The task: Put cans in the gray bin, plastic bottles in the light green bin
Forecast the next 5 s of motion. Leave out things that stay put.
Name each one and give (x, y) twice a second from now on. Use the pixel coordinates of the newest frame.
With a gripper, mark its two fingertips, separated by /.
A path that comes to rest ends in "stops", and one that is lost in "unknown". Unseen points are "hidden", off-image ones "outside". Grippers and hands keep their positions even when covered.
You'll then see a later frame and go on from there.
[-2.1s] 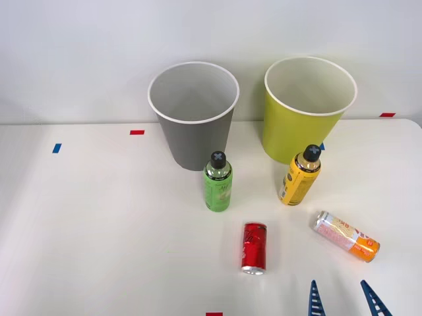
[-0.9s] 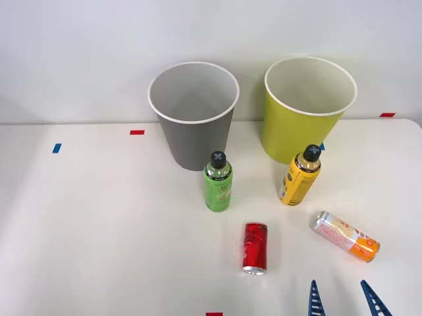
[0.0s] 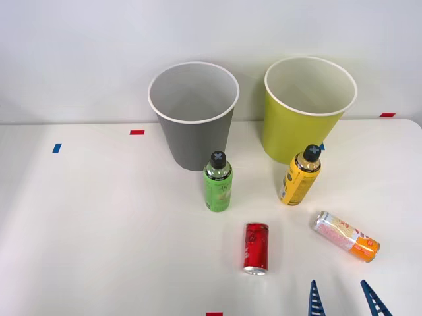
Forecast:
robot's right gripper: (316, 284)/(362, 284) (316, 284)/(362, 284) (314, 289)/(358, 289) (323, 265)/(367, 264) (328, 238)/(369, 244) (337, 235)/(375, 249) (348, 220)/(373, 249) (362, 216)/(367, 255) (355, 215)/(350, 253) (362, 218)/(354, 254) (359, 221)/(348, 255)

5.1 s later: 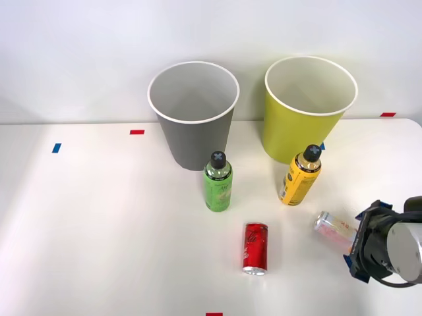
orange and white can: (347, 236) (347, 236) (347, 236) (347, 236) (347, 236) (348, 232) (349, 232) (368, 232) (385, 227) (383, 193) (381, 159)
robot's right gripper: (359, 220)/(347, 254) (361, 222)/(346, 254) (358, 221)/(343, 252) (360, 223)/(346, 254) (356, 223)/(343, 255) (352, 222)/(339, 253) (349, 227)/(343, 247) (360, 225)/(361, 244) (385, 215)/(394, 235) (384, 179)/(402, 194) (378, 147)/(384, 150)

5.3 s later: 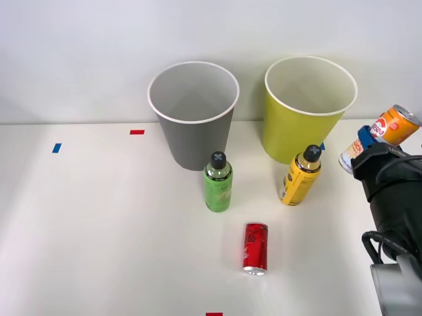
orange and white can: (380, 140) (341, 103) (278, 65) (250, 59) (221, 52) (198, 47) hidden hidden hidden hidden hidden
robot's right gripper: (374, 129)/(378, 131) (330, 91)/(335, 92) (266, 51)/(271, 51) (222, 37)/(227, 36) (200, 37)/(205, 36) (189, 39)/(192, 38) (170, 37)/(214, 31) (169, 37)/(219, 30) (193, 16)/(244, 10) (247, 50)/(292, 52) (293, 92)/(337, 97)

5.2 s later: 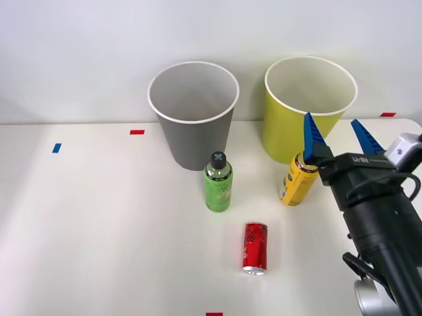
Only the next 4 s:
robot's right gripper: (309, 114)/(352, 120) (340, 155)/(385, 162) (344, 195)/(400, 197) (347, 236)/(405, 236) (335, 277)/(393, 270) (326, 304)/(385, 299) stops

